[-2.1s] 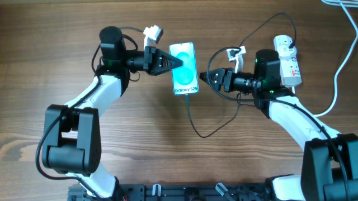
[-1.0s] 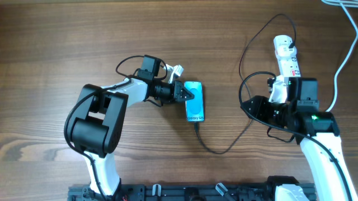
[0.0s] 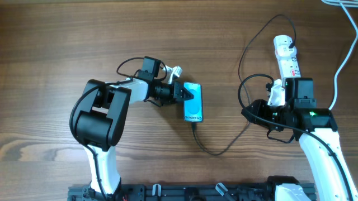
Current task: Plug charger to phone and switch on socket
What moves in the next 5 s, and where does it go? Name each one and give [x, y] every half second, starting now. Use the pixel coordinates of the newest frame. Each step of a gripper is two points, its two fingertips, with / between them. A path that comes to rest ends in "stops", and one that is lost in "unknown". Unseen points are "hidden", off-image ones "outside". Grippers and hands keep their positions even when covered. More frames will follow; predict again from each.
robot's left gripper: [191, 98]/[193, 97] [190, 98]/[193, 97] [189, 97]/[192, 96] [187, 97]/[190, 96] [175, 100]/[181, 98] [142, 91]/[149, 91] [112, 114]/[118, 114] [87, 133]/[120, 132] [87, 136]/[121, 135] stops
robot's right gripper: [243, 112]/[251, 115] [243, 111]/[254, 116] [244, 111]/[256, 116] [244, 111]/[256, 116] [245, 111]/[259, 116] [247, 110]/[264, 116] [245, 98]/[267, 106] [257, 58]/[283, 63] [287, 95]/[325, 88] [310, 165]/outside [326, 191]/outside

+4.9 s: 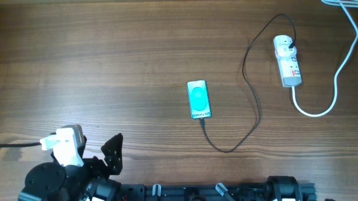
robot's left gripper: [87, 136]/[121, 135] [87, 136]/[121, 135] [88, 136]/[121, 135] [88, 136]/[121, 135] [88, 136]/[121, 135] [88, 136]/[121, 135] [88, 129]/[118, 123] [96, 108]/[124, 107] stops
robot's right gripper: [332, 196]/outside [322, 158]/[356, 164] [269, 94]/[298, 91] [268, 98]/[292, 99] [268, 99]/[294, 104] stops

